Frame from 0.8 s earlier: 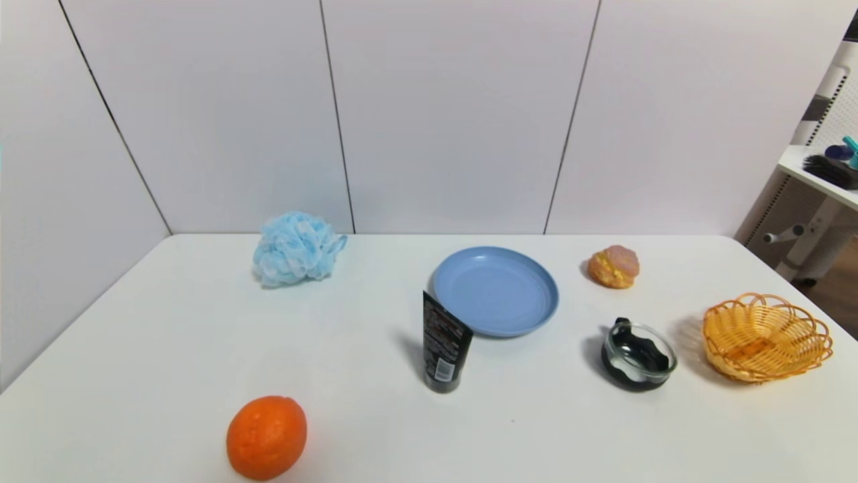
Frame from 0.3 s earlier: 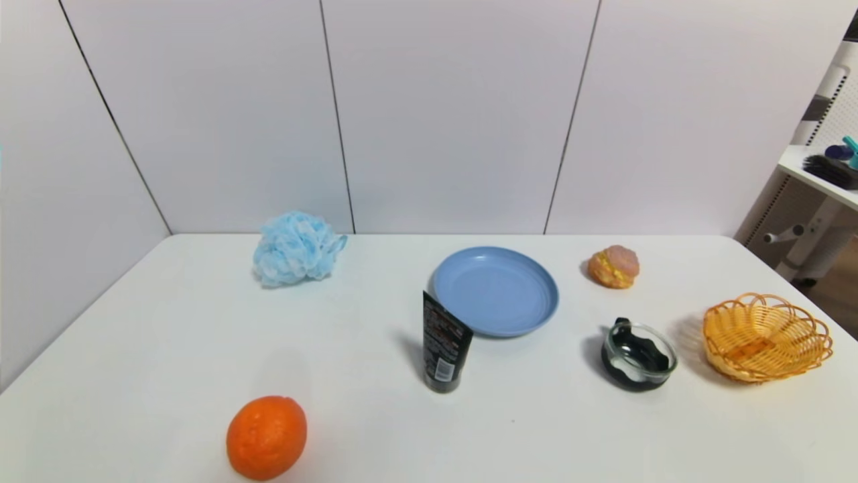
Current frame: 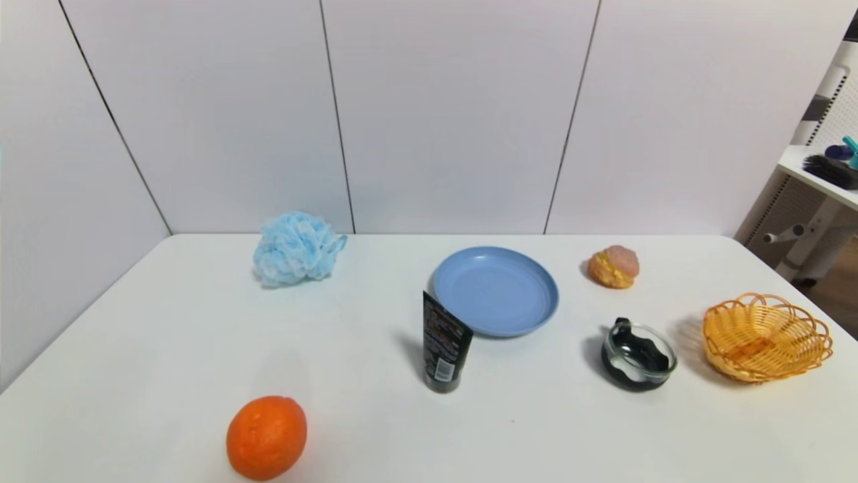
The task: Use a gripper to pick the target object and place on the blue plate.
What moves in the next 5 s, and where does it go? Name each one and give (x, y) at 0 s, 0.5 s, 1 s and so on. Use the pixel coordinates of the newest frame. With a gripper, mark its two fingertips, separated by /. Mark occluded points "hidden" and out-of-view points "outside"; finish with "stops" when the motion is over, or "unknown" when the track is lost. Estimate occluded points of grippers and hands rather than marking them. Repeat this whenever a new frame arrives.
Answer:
robot's left gripper: outside outside outside/(12, 452) outside/(23, 164) (117, 92)/(200, 98) (228, 162)/(285, 167) (261, 206)/(310, 210) (273, 228)/(319, 229) (279, 242)/(324, 243) (296, 243)/(325, 244) (303, 229)/(317, 230)

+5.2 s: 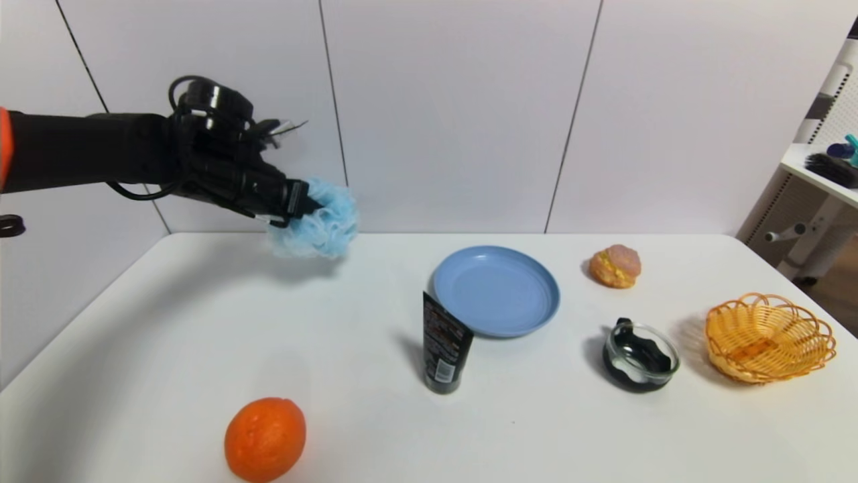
light blue mesh bath sponge: (314, 220) (393, 198) (456, 214) (477, 250) (484, 256) stops
robot's left gripper: (311, 207)/(324, 209) (389, 179)/(402, 183) (462, 194)/(473, 199) (475, 230)/(485, 236) (475, 224)/(503, 239) (471, 206)/(511, 226) (358, 81)/(413, 99) (116, 48)/(200, 70) (32, 246)/(126, 276) (18, 449)/outside outside

